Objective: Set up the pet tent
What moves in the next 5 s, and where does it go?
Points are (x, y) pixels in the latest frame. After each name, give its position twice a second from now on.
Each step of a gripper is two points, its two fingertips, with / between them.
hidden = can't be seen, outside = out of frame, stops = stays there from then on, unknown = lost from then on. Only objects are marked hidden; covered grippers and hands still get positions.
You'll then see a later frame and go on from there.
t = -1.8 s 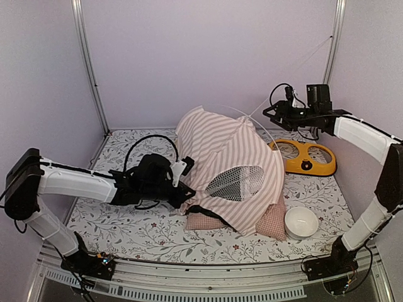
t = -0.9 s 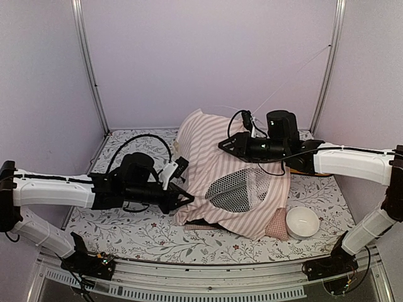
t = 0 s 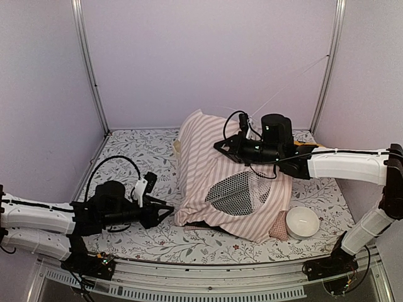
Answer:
pink striped pet tent: (232, 177) (232, 171) (230, 164) (229, 160) (229, 160) (228, 161) (227, 162) (225, 163) (220, 161) (223, 160) (224, 158)
long thin white tent pole: (247, 120) (242, 112) (240, 107) (239, 105) (239, 105) (238, 105) (238, 106) (237, 107) (232, 108) (231, 105) (231, 103)
robot's left gripper: (166, 204)/(173, 209) (168, 190)/(175, 199) (170, 185)/(177, 193) (169, 182)/(176, 188) (173, 181)/(178, 187) (172, 180)/(178, 186) (173, 180)/(177, 184) (171, 183)/(171, 183) (166, 182)/(166, 182) (166, 180)/(168, 182) (157, 181)/(163, 187)
robot's right gripper: (216, 146)/(216, 146) (212, 134)/(212, 134) (210, 124)/(210, 124) (209, 120)/(209, 120) (208, 120)/(208, 120) (208, 121)/(208, 121) (208, 122)/(208, 122) (208, 122)/(208, 122) (205, 122)/(205, 122) (199, 124)/(200, 124) (203, 120)/(203, 120)

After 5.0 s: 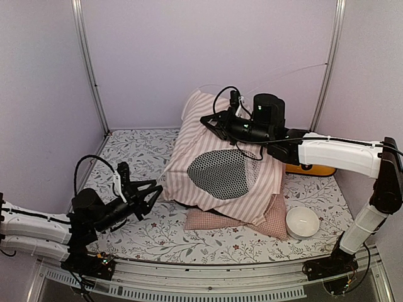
pink striped pet tent: (224, 158) (224, 158) (223, 159) (223, 161) (226, 164) (228, 166) stops
long thin white tent pole: (231, 103) (232, 104) (234, 103) (236, 104) (239, 108) (242, 112) stops
robot's left gripper: (156, 181)/(161, 187) (160, 173)/(165, 177) (168, 181)/(168, 181) (166, 182)/(166, 182) (170, 187)/(170, 187) (176, 193)/(176, 193) stops
robot's right gripper: (203, 120)/(203, 120) (203, 120)/(203, 120) (202, 122)/(203, 123) (201, 122)/(208, 128) (202, 142)/(213, 146) (184, 169)/(194, 172) (205, 146)/(208, 149) (195, 157)/(200, 161) (187, 176)/(193, 179) (190, 168)/(191, 169) (202, 152)/(203, 154)

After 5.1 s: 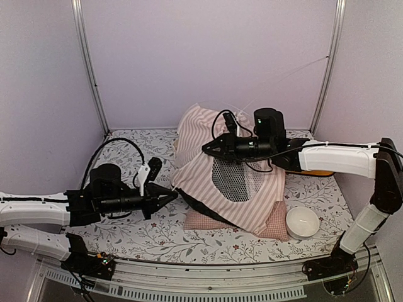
long thin white tent pole: (240, 113) (239, 112) (239, 113) (239, 113) (239, 112) (239, 111) (238, 112) (235, 114) (233, 115) (232, 117) (231, 119)
robot's left gripper: (177, 195)/(177, 195) (166, 183)/(173, 190) (153, 176)/(161, 183) (163, 169)/(171, 175) (172, 172)/(177, 178) (176, 176)/(176, 176) (172, 186)/(172, 186) (170, 186)/(170, 186) (171, 190)/(171, 190) stops

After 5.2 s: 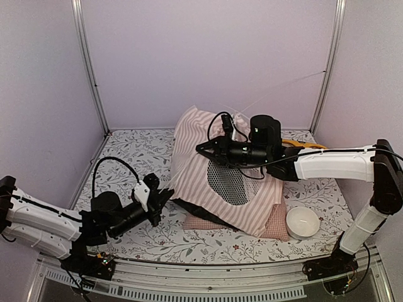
pink striped pet tent: (226, 171) (224, 173) (225, 175) (225, 175) (226, 175) (227, 175) (230, 174) (231, 174) (232, 174) (234, 172) (235, 172)
long thin white tent pole: (230, 120) (224, 122) (224, 125) (223, 126) (223, 127) (224, 129) (228, 131) (231, 133) (232, 131) (233, 128) (234, 128)
robot's left gripper: (173, 192)/(173, 192) (178, 201)/(178, 201) (177, 200)/(177, 200) (177, 200)/(177, 201) (175, 200)/(175, 200) (168, 198)/(168, 198) (166, 197)/(166, 197) (165, 197)/(166, 197) (166, 195)/(167, 195) (170, 192)/(170, 192) (170, 192)/(170, 193)
robot's right gripper: (199, 147)/(200, 148) (204, 137)/(208, 142) (182, 156)/(187, 161) (164, 164)/(169, 168) (164, 166)/(164, 166) (174, 164)/(174, 164) (181, 168)/(181, 168) (184, 170)/(184, 171) (183, 168)/(183, 168) (183, 165)/(183, 165) (186, 165)/(186, 165)

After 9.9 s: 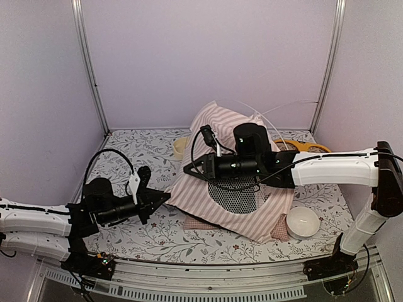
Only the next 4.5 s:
long thin white tent pole: (235, 130) (232, 129) (239, 119) (246, 116) (246, 116) (246, 116) (246, 117) (247, 116) (249, 115) (251, 114)
robot's left gripper: (169, 194)/(169, 194) (170, 194)/(170, 194) (174, 196)/(175, 197) (175, 199)/(175, 199) stops
robot's right gripper: (186, 169)/(186, 169) (183, 168)/(183, 168) (182, 175)/(183, 175) (185, 178)/(186, 178) (187, 179)/(187, 179) (185, 178)/(186, 178) (185, 179)/(185, 179) (185, 183)/(185, 183) stops

